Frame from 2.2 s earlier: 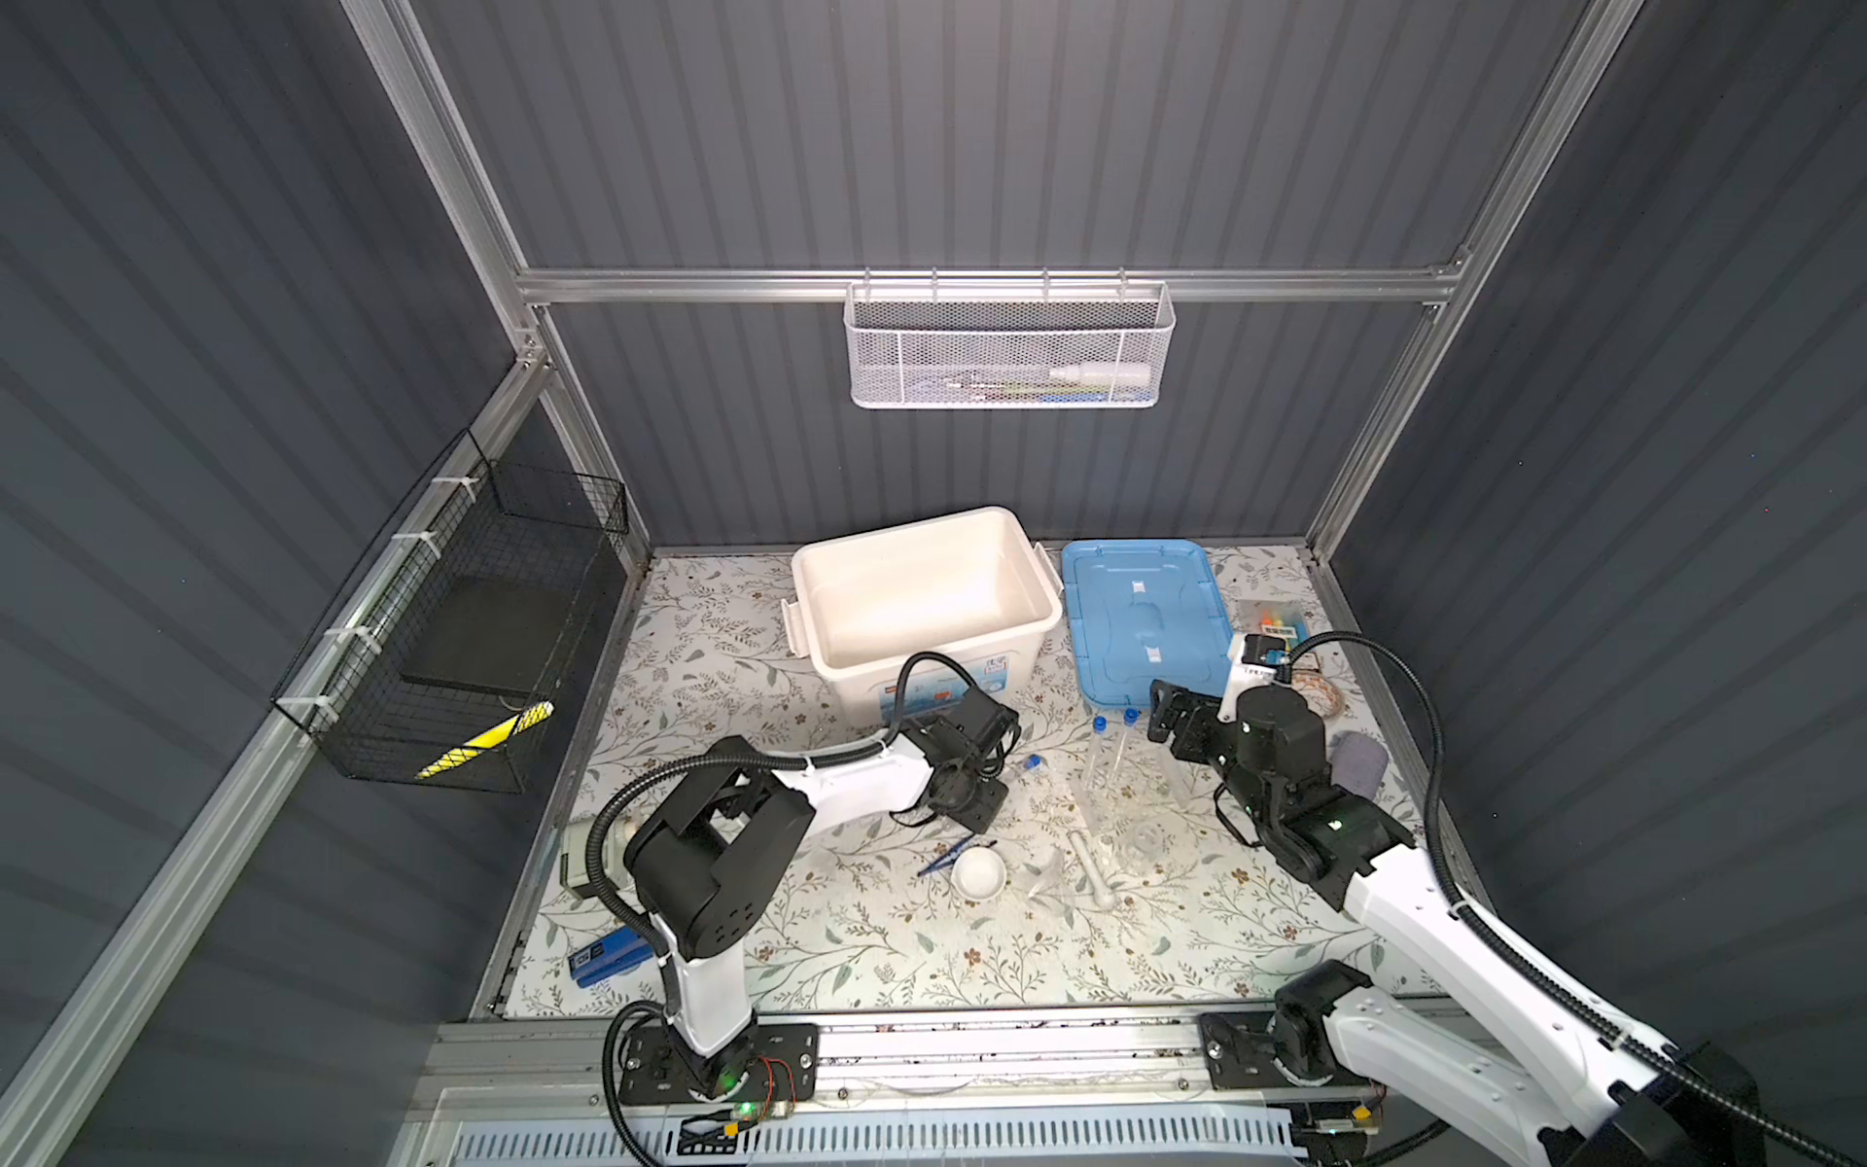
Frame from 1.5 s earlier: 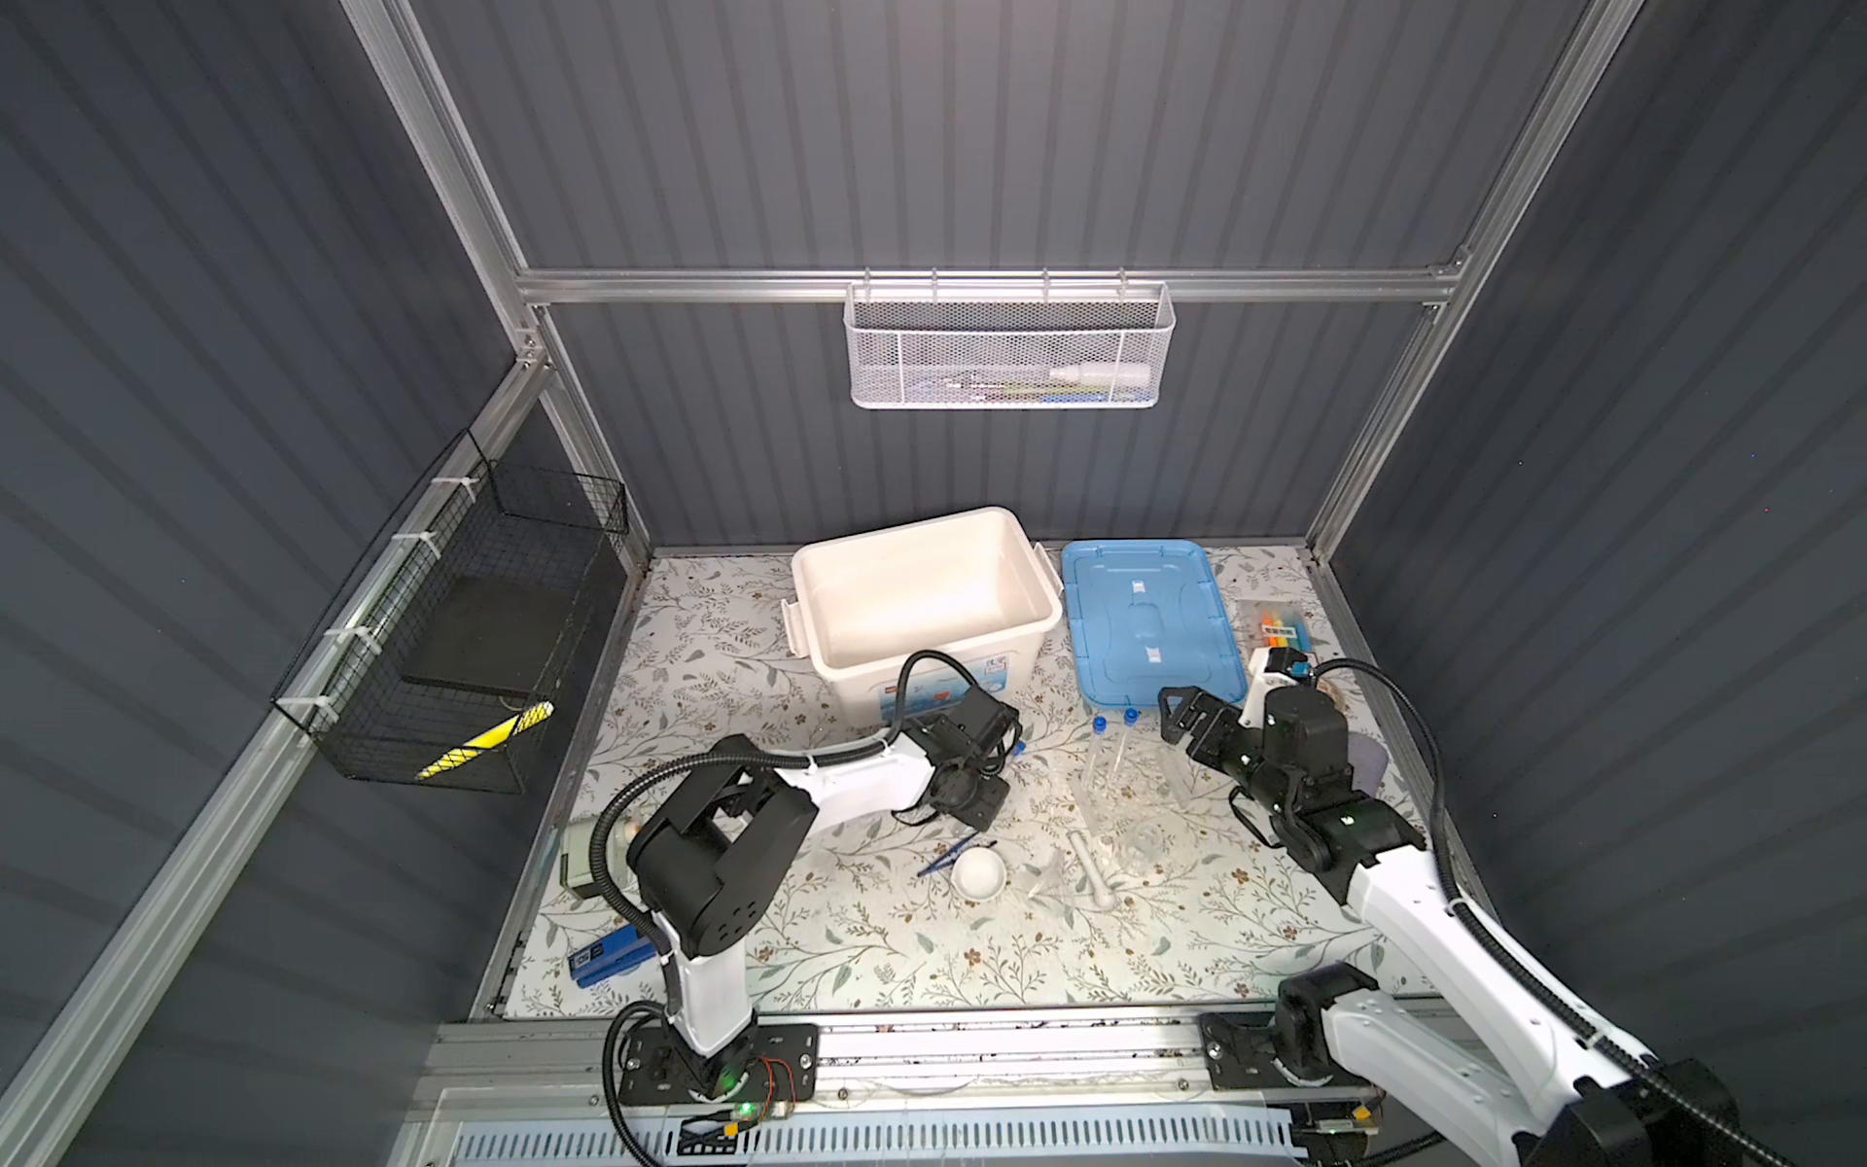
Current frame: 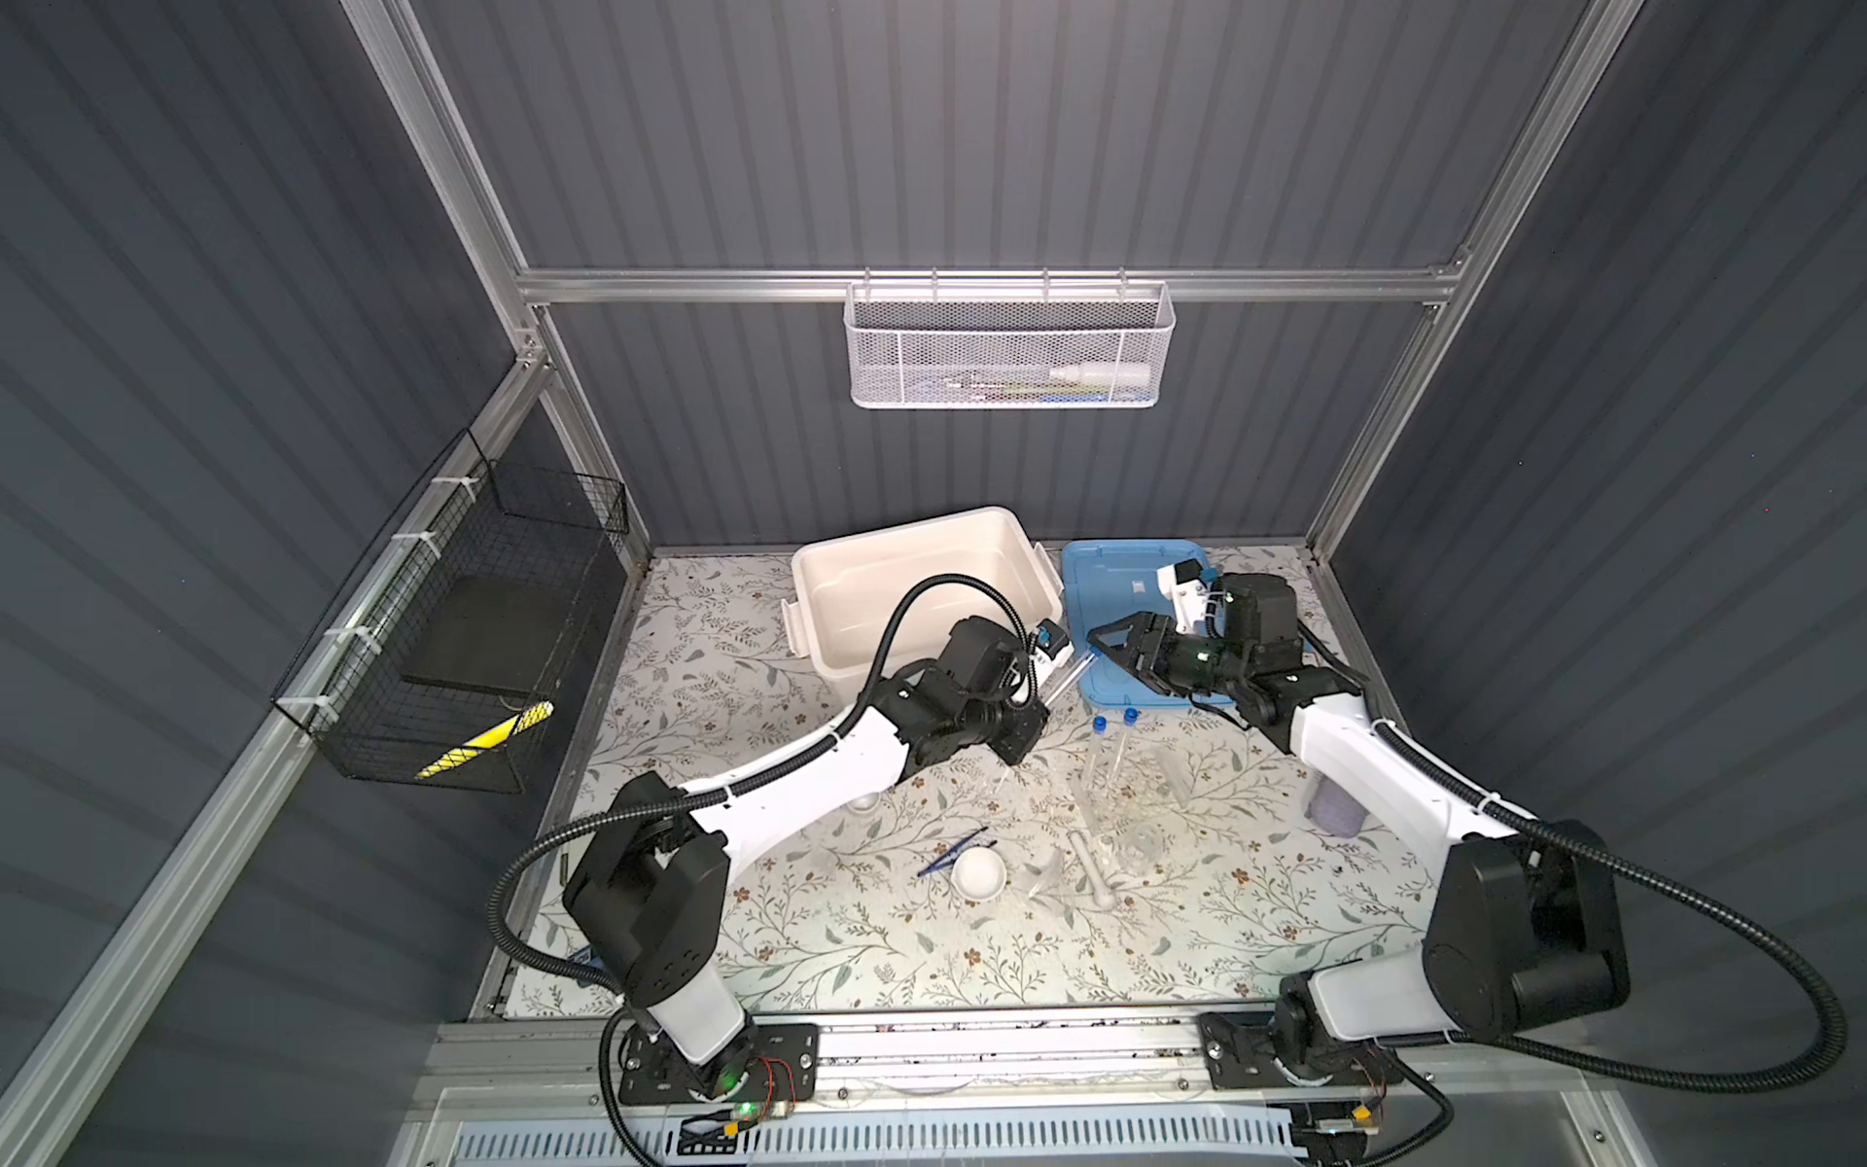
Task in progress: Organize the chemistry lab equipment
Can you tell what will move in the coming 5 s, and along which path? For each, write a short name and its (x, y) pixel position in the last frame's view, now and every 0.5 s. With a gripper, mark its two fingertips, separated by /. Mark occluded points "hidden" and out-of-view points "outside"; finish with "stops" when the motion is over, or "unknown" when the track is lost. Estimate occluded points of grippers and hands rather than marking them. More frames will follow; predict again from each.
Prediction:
blue-capped test tube: (1062, 677) (1065, 677) (1065, 677) (1098, 686) (1131, 694) (1164, 703) hidden hidden hidden hidden hidden
robot's left gripper: (1040, 709)/(1047, 716) (1043, 709)/(1051, 716) (1043, 708)/(1051, 715) (1020, 689)/(1061, 722) (999, 702)/(1042, 735) (993, 708)/(1037, 739) (986, 717)/(1030, 748) stops
robot's right gripper: (1088, 637)/(1108, 653) (1083, 642)/(1093, 650) (1084, 642)/(1090, 647) (1096, 627)/(1102, 632) (1169, 609)/(1178, 614) (1197, 651)/(1210, 653) (1180, 683)/(1193, 684) (1179, 688)/(1191, 689) (1171, 689)/(1184, 690) stops

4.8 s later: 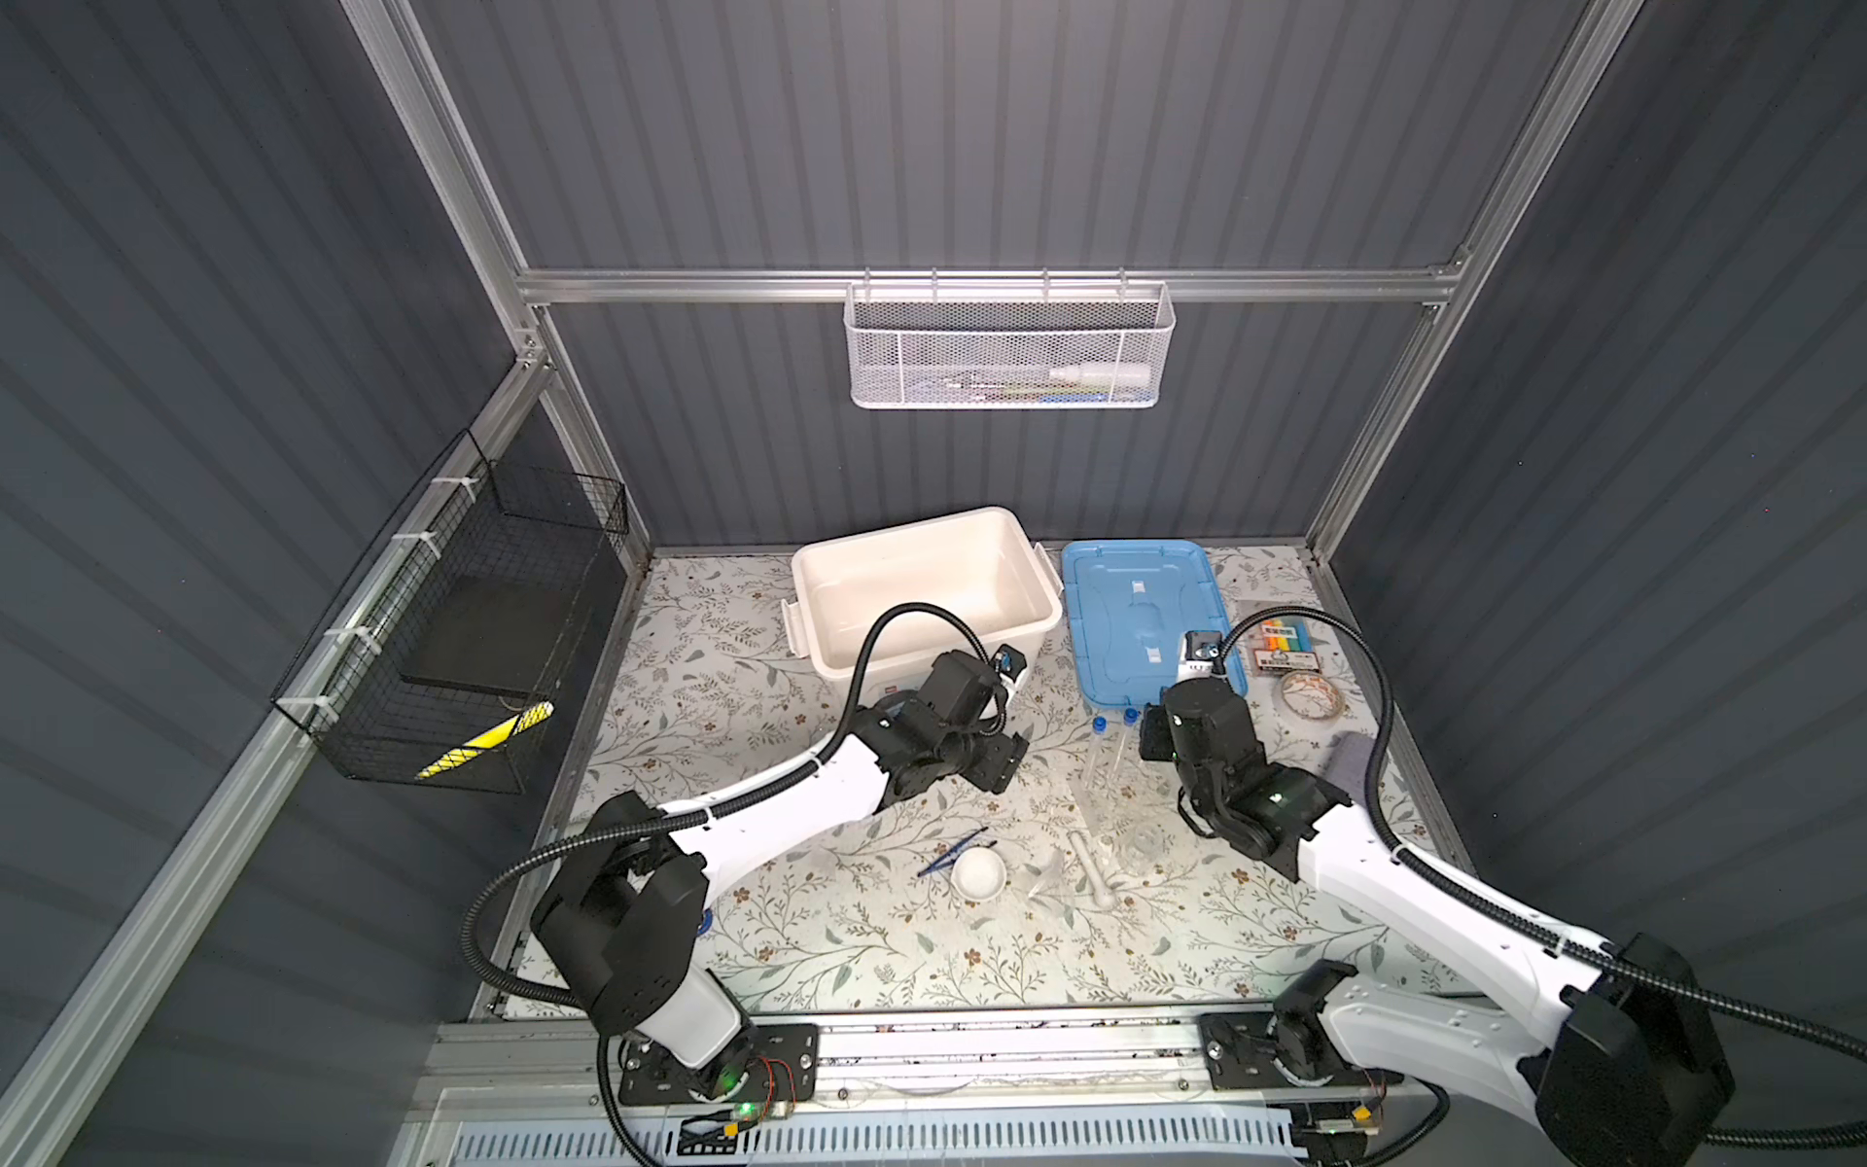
robot's left gripper: (979, 724)/(1024, 754) (978, 724)/(1024, 754) (977, 727)/(1022, 757) (976, 729)/(1021, 759) (973, 727)/(1020, 757) (944, 719)/(1009, 755) (862, 746)/(938, 759) (818, 791)/(889, 790) (830, 800)/(884, 796) (842, 804)/(887, 801) (845, 801)/(886, 800)
robot's right gripper: (1164, 691)/(1177, 691) (1158, 697)/(1171, 697) (1154, 699)/(1169, 699) (1151, 699)/(1173, 699) (1151, 695)/(1205, 697) (1157, 690)/(1238, 699) (1173, 688)/(1256, 701) stops

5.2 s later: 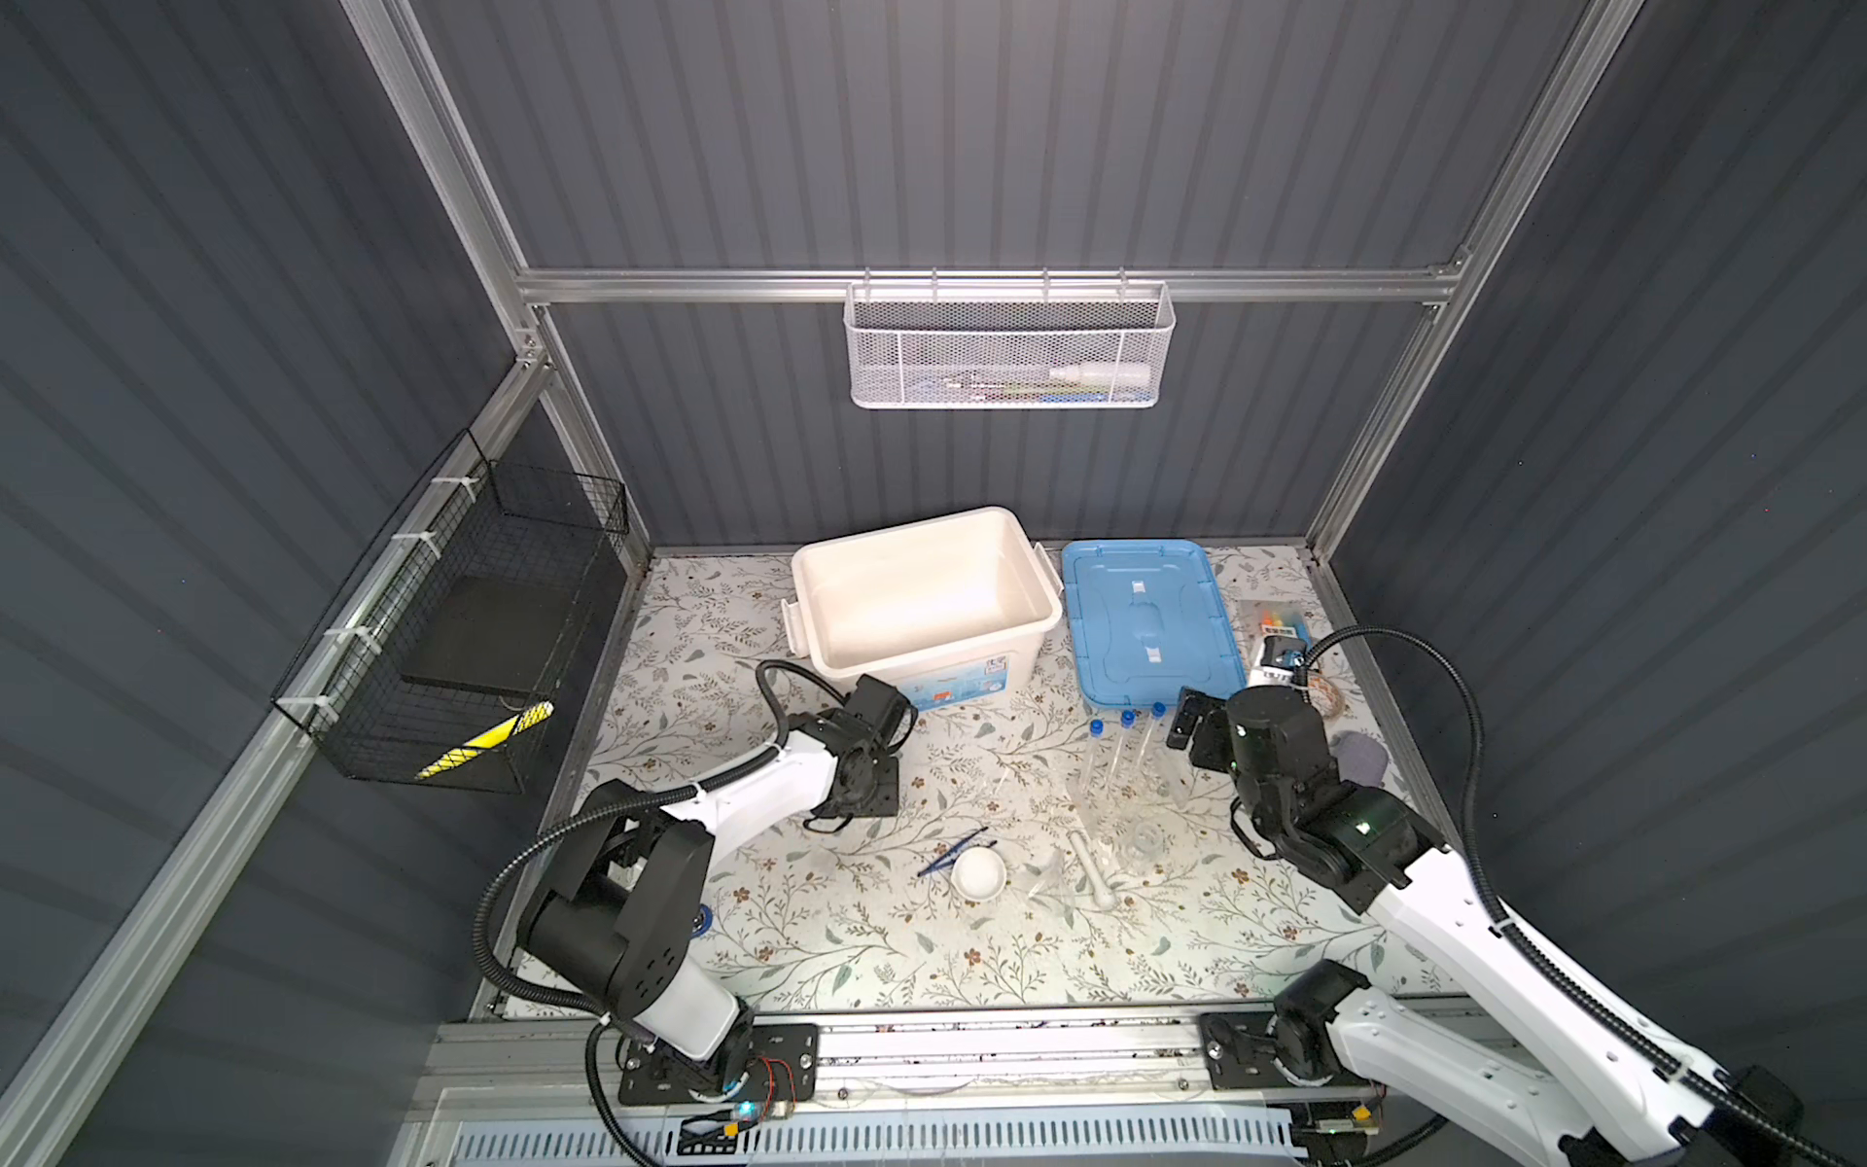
robot's left gripper: (847, 801)/(884, 799) (849, 799)/(882, 799) (853, 788)/(886, 788) (853, 756)/(887, 757) (863, 672)/(899, 674) (871, 620)/(906, 624) (874, 621)/(905, 624) (875, 639)/(904, 641) (865, 652)/(894, 653) (867, 671)/(896, 672) (870, 681)/(898, 681)
robot's right gripper: (1185, 691)/(1268, 709) (1184, 691)/(1267, 709) (1184, 691)/(1267, 709) (1186, 679)/(1268, 697) (1174, 656)/(1256, 672) (1161, 612)/(1239, 626) (1155, 604)/(1231, 616) (1158, 599)/(1232, 612) (1158, 597)/(1231, 610) (1162, 595)/(1235, 610) (1173, 601)/(1247, 618)

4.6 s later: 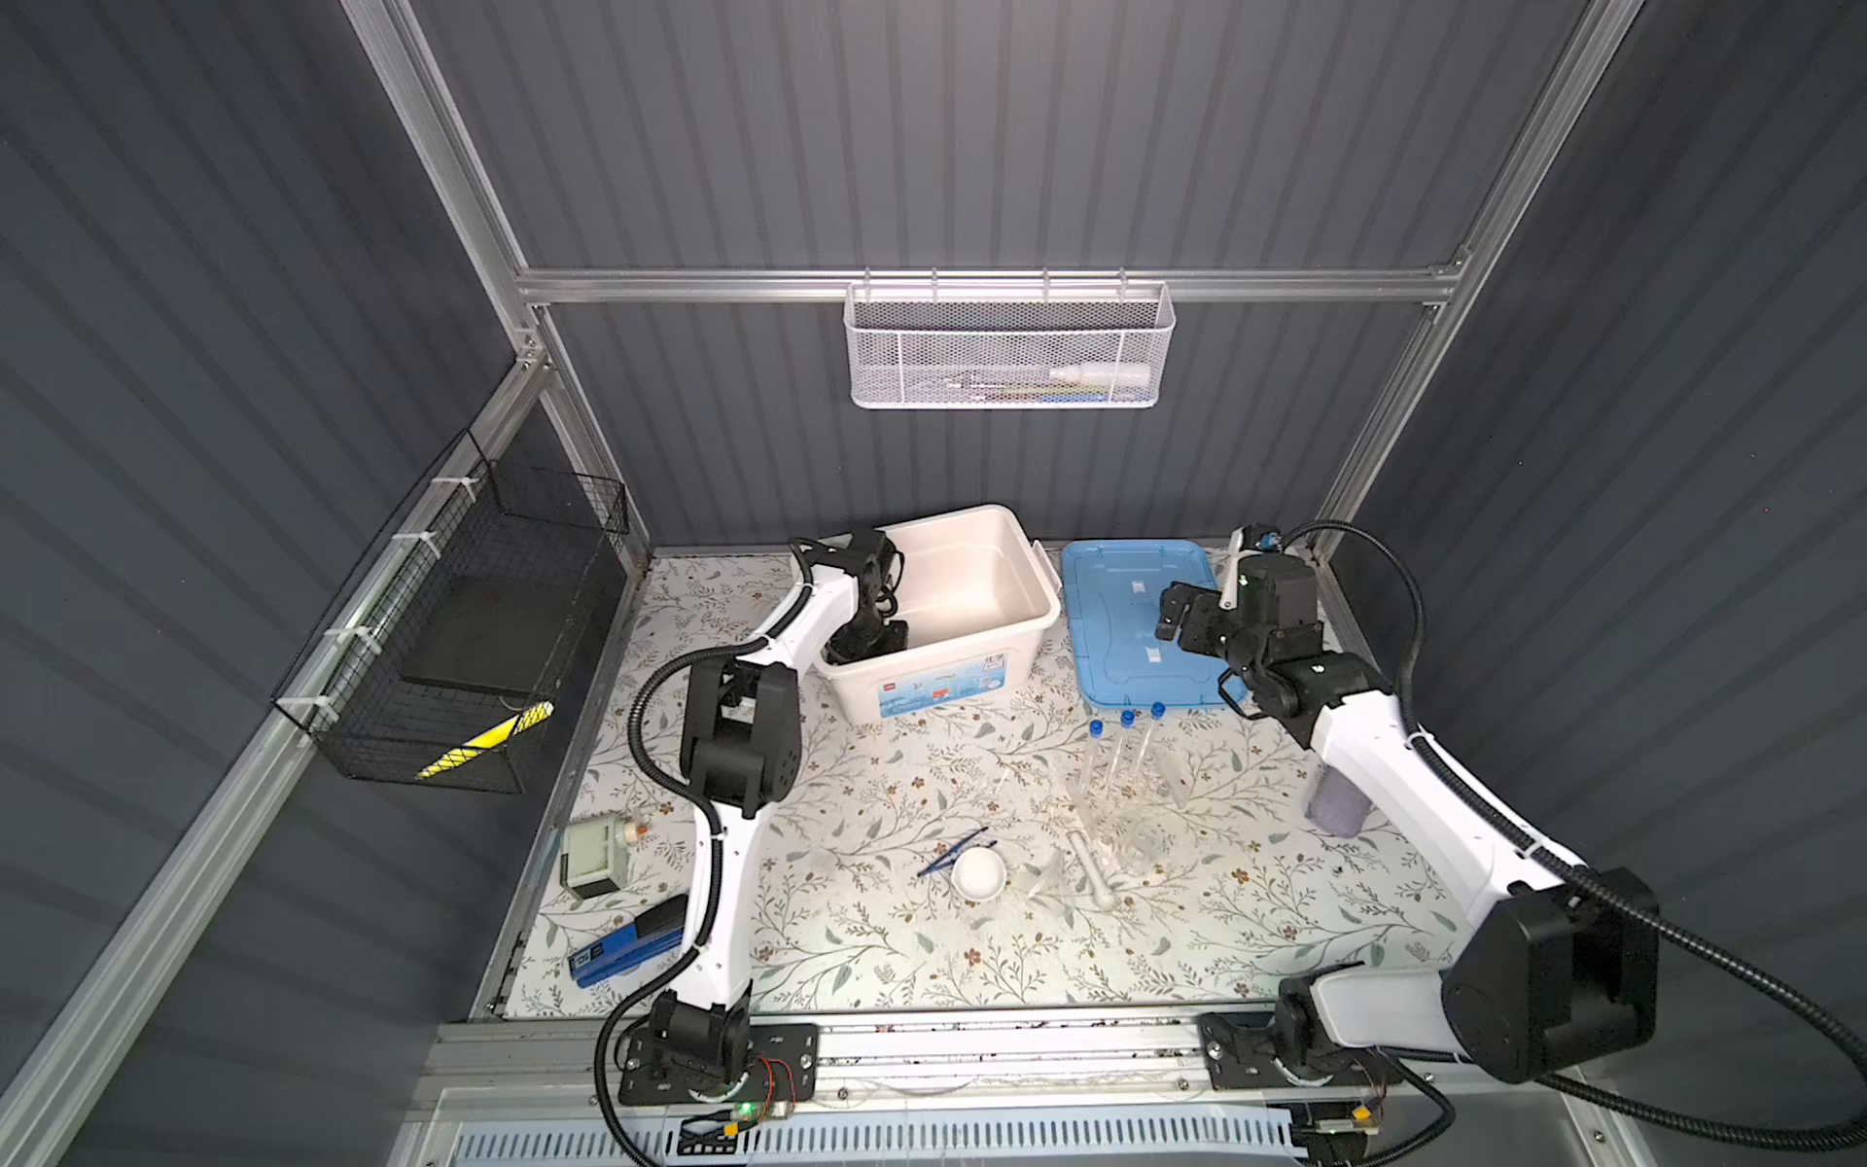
robot's left gripper: (868, 675)/(897, 675) (869, 681)/(902, 681) (865, 657)/(917, 657) (862, 615)/(931, 621) (870, 665)/(948, 675) (939, 812)/(1017, 838) (933, 852)/(1009, 875) (944, 859)/(1014, 881) stops
robot's right gripper: (1165, 595)/(1238, 610) (1176, 606)/(1250, 623) (1197, 629)/(1273, 648) (1217, 660)/(1295, 682) (1221, 686)/(1302, 702) (1226, 706)/(1309, 719) (1242, 736)/(1324, 754) (1241, 746)/(1323, 767) stops

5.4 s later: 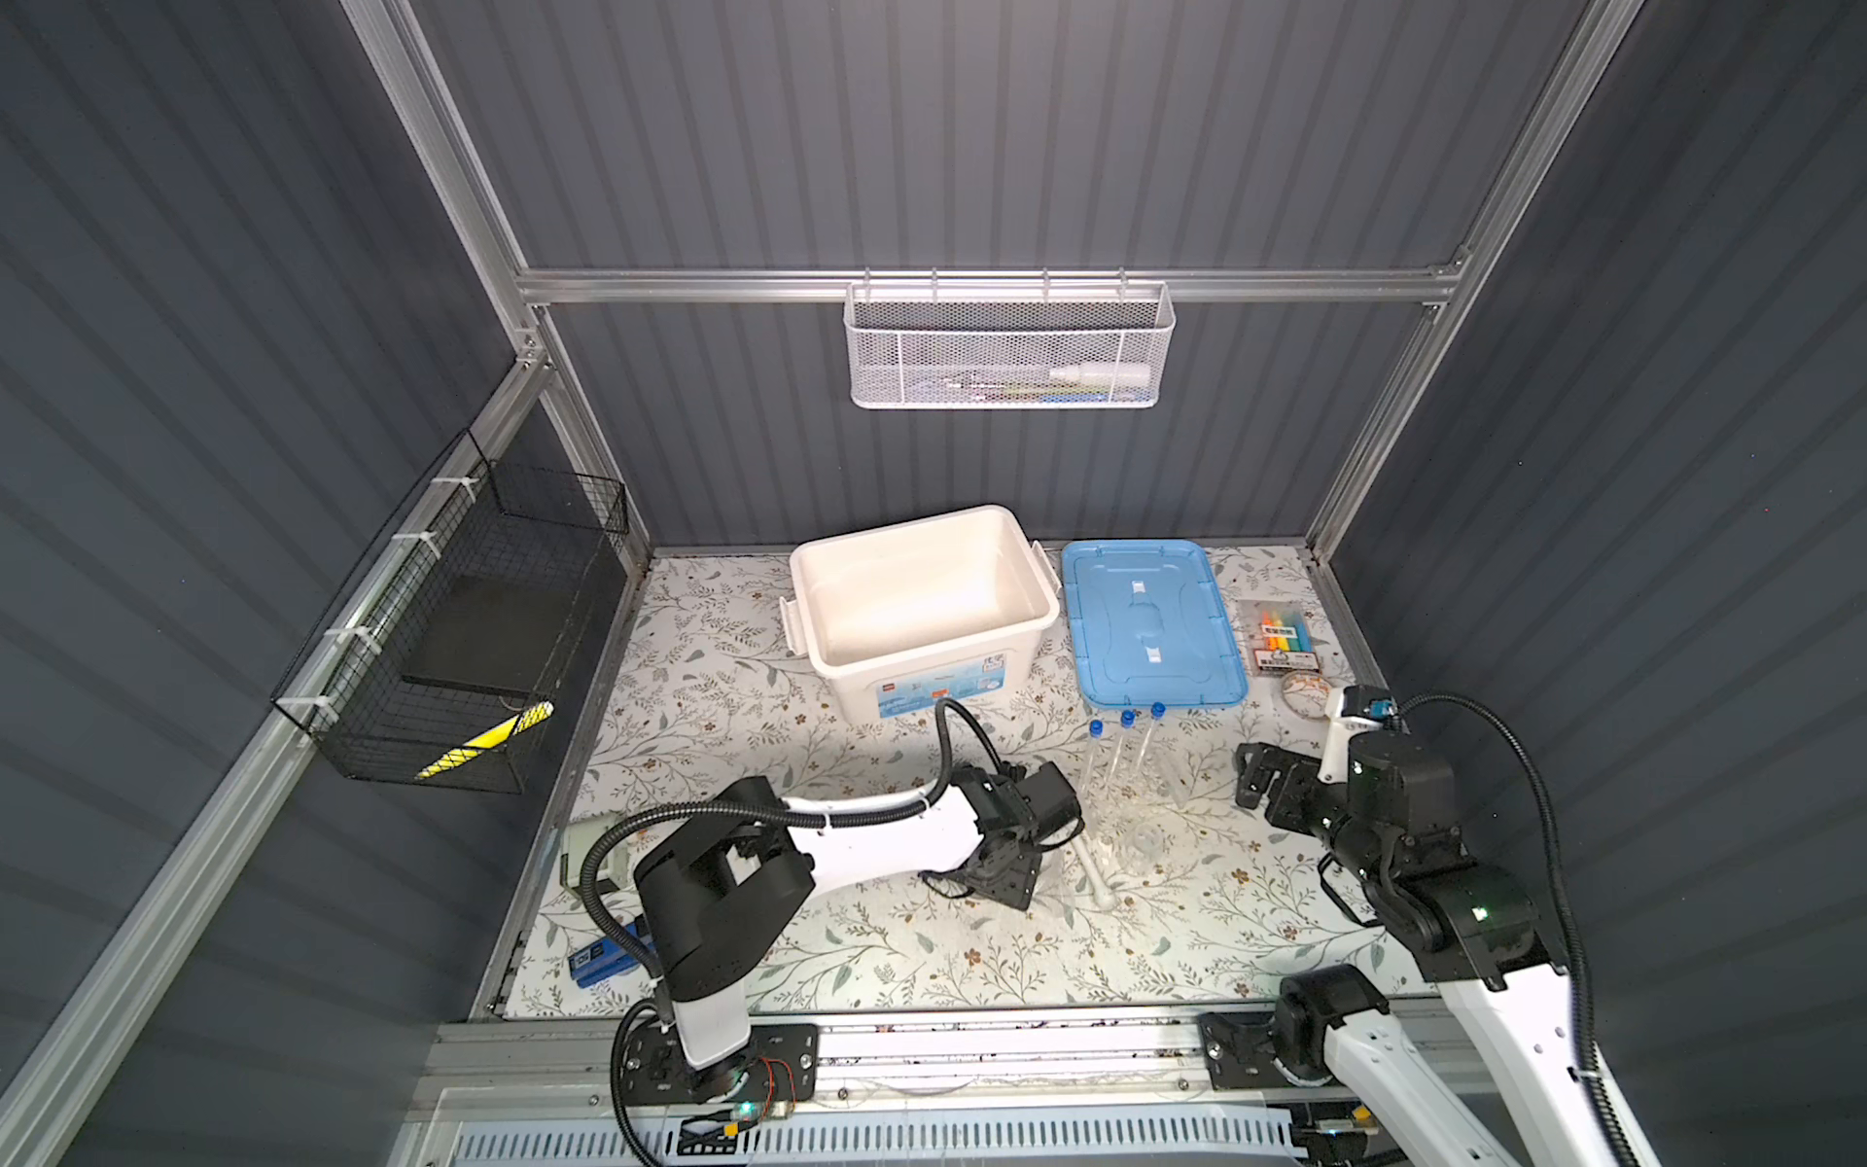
robot's left gripper: (955, 866)/(1013, 887) (953, 870)/(1007, 890) (950, 873)/(1004, 893) (951, 872)/(1003, 892) (960, 868)/(1007, 885) (960, 865)/(1011, 884) (960, 868)/(1013, 888) (963, 869)/(1011, 886) (966, 834)/(1015, 851) (963, 714)/(1015, 725) (914, 633)/(965, 638)
robot's right gripper: (1242, 750)/(1323, 771) (1242, 751)/(1323, 773) (1241, 751)/(1323, 773) (1241, 752)/(1322, 774) (1240, 752)/(1322, 774) (1240, 752)/(1322, 774) (1240, 752)/(1322, 774) (1240, 752)/(1322, 774) (1232, 748)/(1313, 768) (1217, 726)/(1292, 745) (1211, 713)/(1282, 734)

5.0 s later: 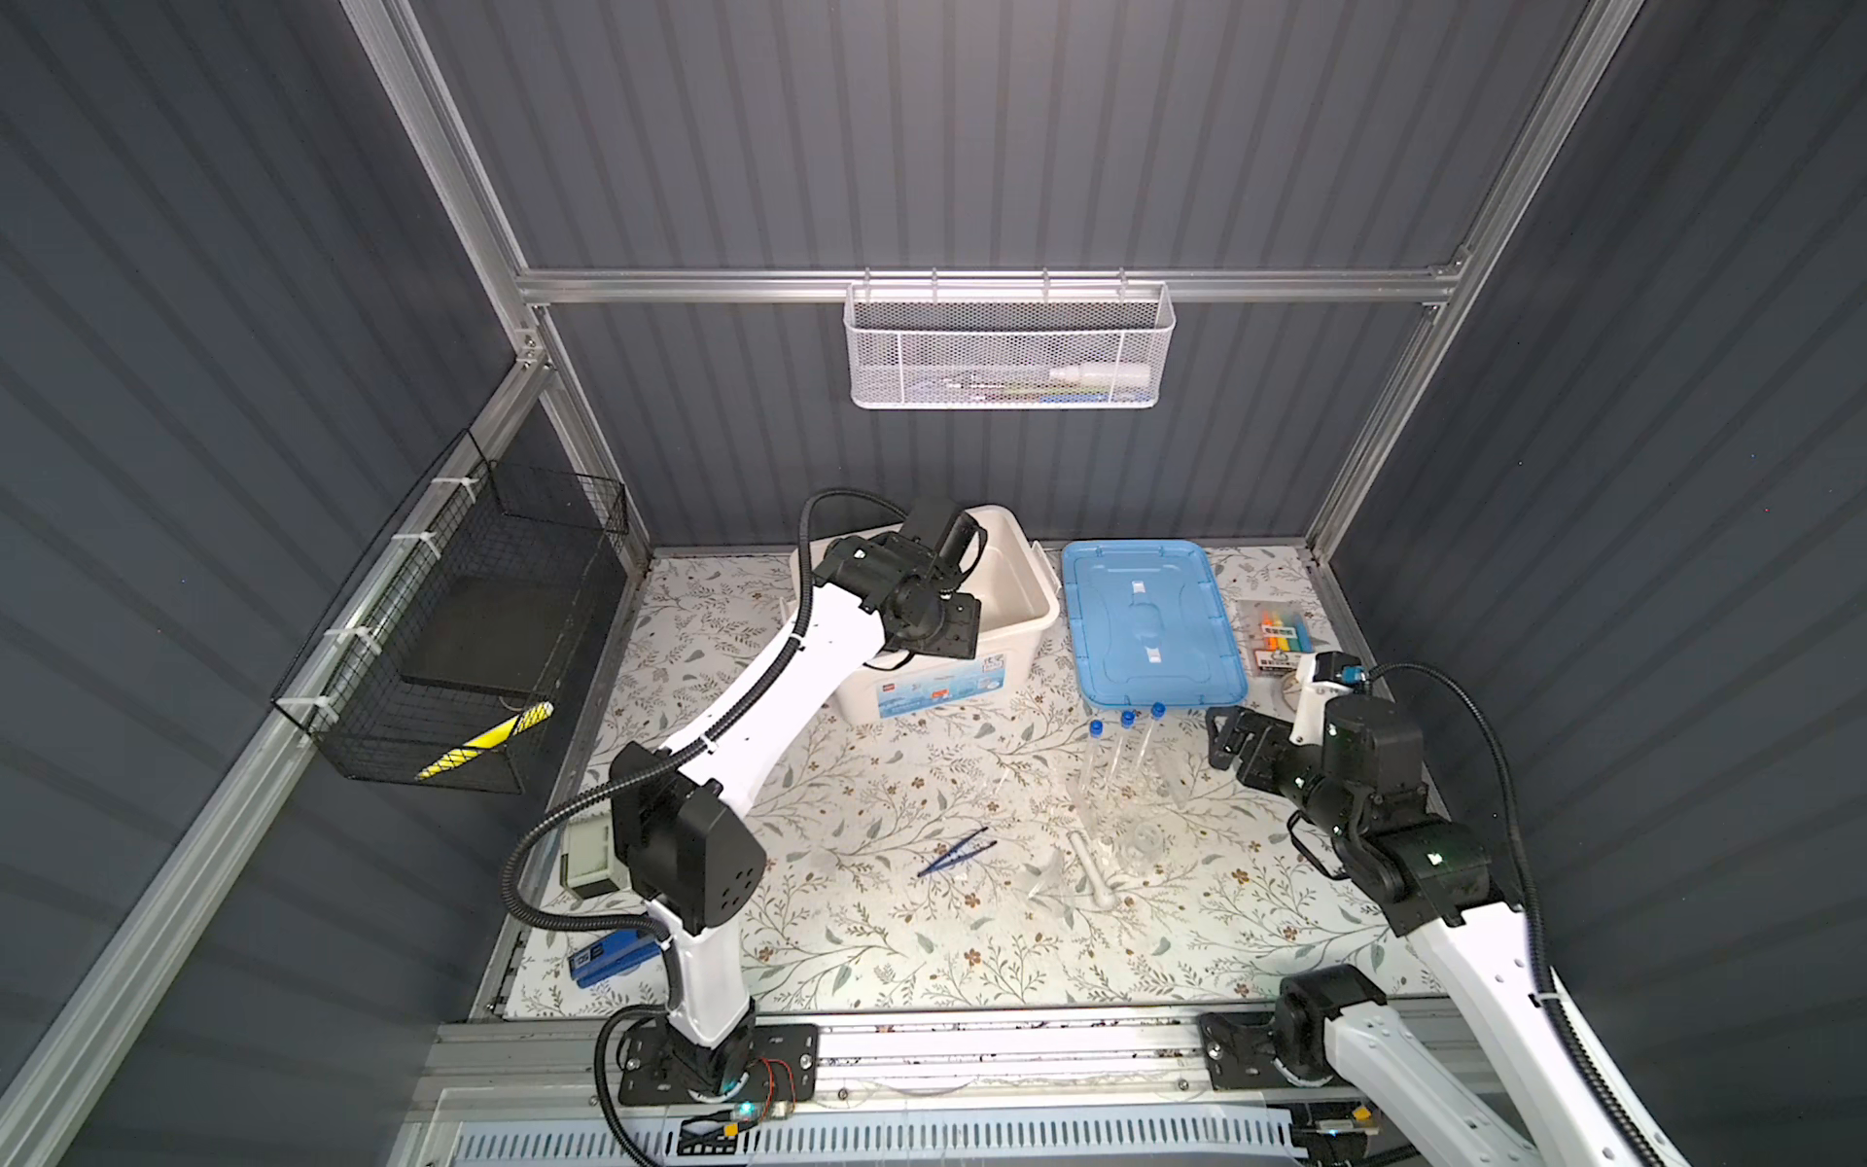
robot's left gripper: (914, 633)/(965, 638) (856, 614)/(901, 614) (848, 613)/(890, 613) (850, 605)/(891, 607) (856, 605)/(897, 608) (855, 618)/(895, 622) (853, 625)/(894, 630) (855, 639)/(895, 643) (854, 641)/(906, 646) (856, 600)/(918, 606) (837, 595)/(904, 603)
robot's right gripper: (1211, 713)/(1282, 734) (1217, 718)/(1288, 743) (1219, 719)/(1292, 746) (1225, 719)/(1297, 751) (1217, 715)/(1289, 747) (1216, 711)/(1287, 743) (1217, 710)/(1288, 743) (1221, 713)/(1293, 746) (1230, 731)/(1299, 764) (1177, 782)/(1244, 810) (1146, 812)/(1206, 836)

